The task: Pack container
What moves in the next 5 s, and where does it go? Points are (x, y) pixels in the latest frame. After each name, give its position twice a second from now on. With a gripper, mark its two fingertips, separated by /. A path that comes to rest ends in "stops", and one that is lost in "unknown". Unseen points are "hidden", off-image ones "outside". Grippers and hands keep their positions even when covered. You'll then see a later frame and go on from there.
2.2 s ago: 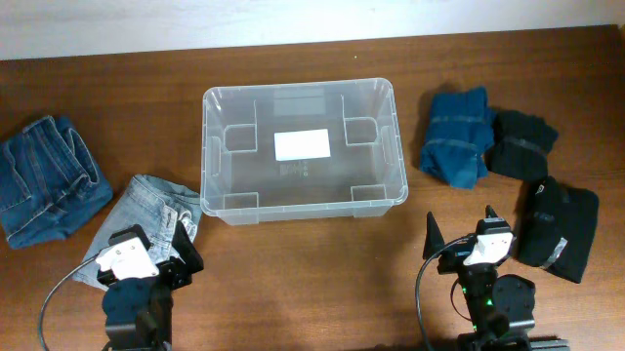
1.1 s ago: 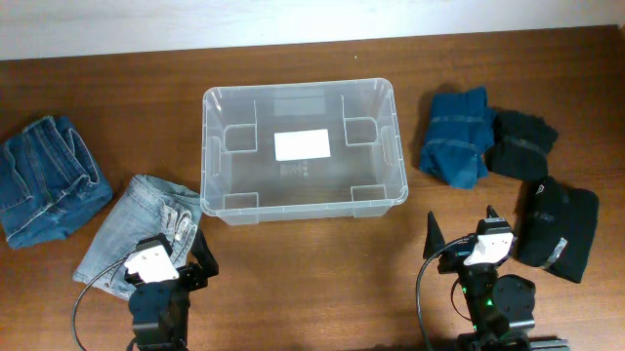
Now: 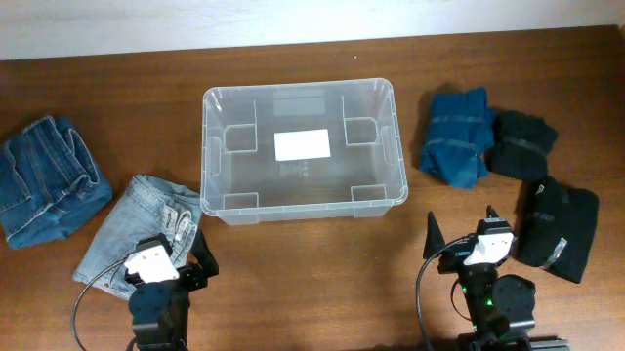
robot's right gripper: (432, 214)/(482, 209) (432, 214)/(482, 209) (432, 214)/(482, 209) (432, 214)/(482, 209) (432, 214)/(482, 209) (431, 211)/(481, 205) (467, 197)/(524, 194) (482, 132)/(545, 139) (534, 97)/(586, 121) (533, 102)/(580, 121) (487, 124)/(522, 132)

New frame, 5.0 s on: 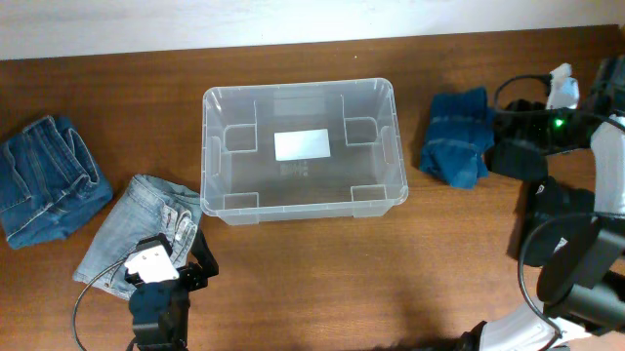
blue taped cloth bundle: (456, 137) (456, 137) (456, 137) (456, 136) (456, 136) (456, 136) (437, 125) (388, 98) (328, 85) (273, 121) (257, 147)
robot's right gripper: (490, 123)/(525, 132) (469, 128)/(504, 132) (472, 120)/(503, 128) (462, 132)/(492, 141) (457, 134)/(482, 142) (461, 134)/(472, 138) (469, 134)/(471, 135) (474, 85)/(476, 85) (330, 86)/(332, 86) (265, 134)/(267, 134) (266, 146)/(269, 146)

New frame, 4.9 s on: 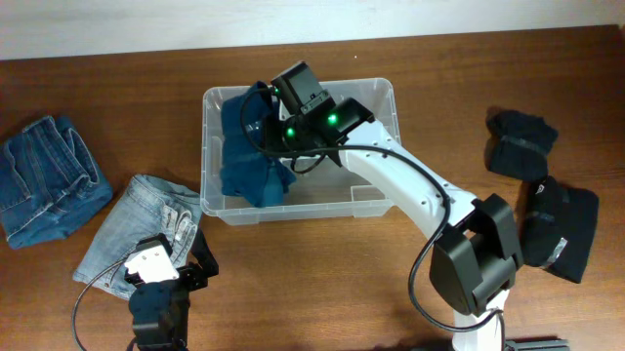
blue taped cloth bundle: (256, 146) (260, 149) (259, 154) (258, 159) stops
large black taped cloth bundle: (558, 229) (558, 229) (558, 229) (558, 229) (558, 229) (558, 229) (558, 229) (558, 229) (558, 229) (557, 228) (543, 224)
robot's right gripper: (263, 144)/(266, 145) (267, 144)/(270, 144) (261, 158)/(263, 158) (247, 160)/(271, 160) (255, 164)/(290, 161) (337, 125)/(380, 126) (521, 135)/(566, 160) (613, 173)/outside (588, 196)/outside (561, 209)/(595, 242) (534, 201)/(556, 237)

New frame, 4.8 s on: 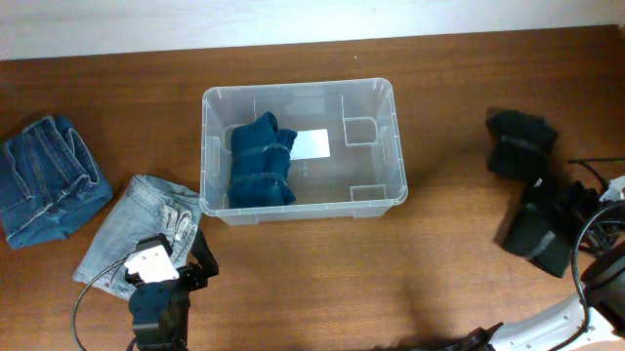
large black taped cloth bundle: (547, 225) (536, 221) (537, 221) (536, 220) (563, 202) (493, 121) (411, 134) (329, 147) (313, 155) (315, 160) (320, 162)
robot's right gripper: (541, 204)/(566, 239) (537, 205)/(560, 238) (548, 210)/(574, 242) (546, 214)/(556, 228) (588, 194)/(590, 195) (500, 123)/(501, 123) (355, 121)/(356, 121) (320, 143)/(321, 143) (319, 151)/(323, 152) (318, 157)/(325, 157) (311, 153)/(342, 145)

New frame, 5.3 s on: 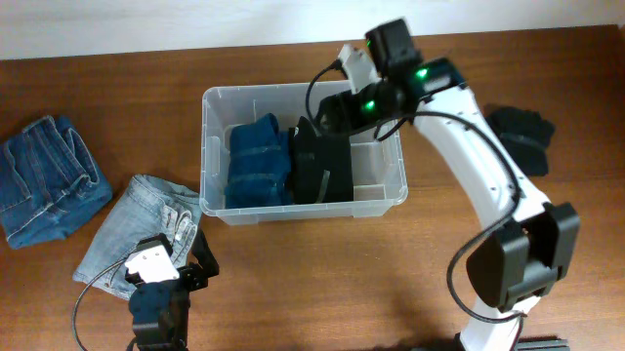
small black taped cloth bundle: (520, 141) (520, 141) (520, 141) (520, 141) (520, 141) (520, 140) (520, 135) (447, 116) (374, 98) (362, 106) (360, 122)
robot's right gripper: (320, 122)/(356, 109) (476, 94)/(527, 101) (569, 115)/(614, 139) (527, 145)/(560, 167) (519, 144)/(545, 163) (521, 158)/(528, 163) (525, 146)/(527, 148) (503, 87)/(505, 88) (380, 112)/(382, 111) (370, 124)/(372, 124) (372, 144)/(374, 144)

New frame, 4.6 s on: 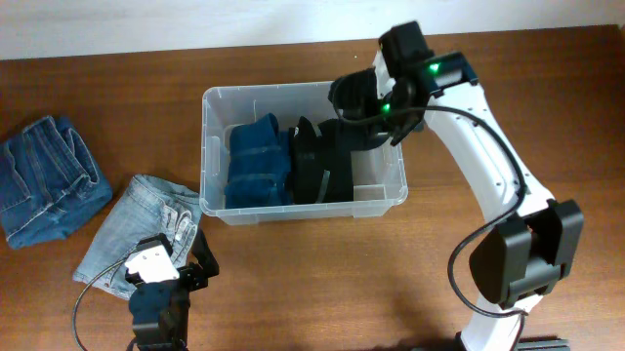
small black taped cloth bundle: (362, 109) (360, 126) (357, 145) (355, 159) stops
robot's left gripper: (153, 246)/(199, 232) (153, 246)/(199, 232) (153, 246)/(199, 231) (153, 246)/(199, 231) (153, 246)/(199, 232) (153, 246)/(199, 232) (153, 246)/(199, 232) (153, 246)/(199, 232) (153, 246)/(199, 231) (148, 242)/(195, 227) (92, 254)/(147, 224)
robot's right gripper: (369, 130)/(372, 130) (372, 146)/(375, 146) (361, 155)/(369, 153) (358, 154)/(385, 148) (349, 132)/(350, 131) (345, 151)/(345, 151) (348, 144)/(352, 143) (432, 108)/(473, 111) (500, 115)/(551, 131) stops

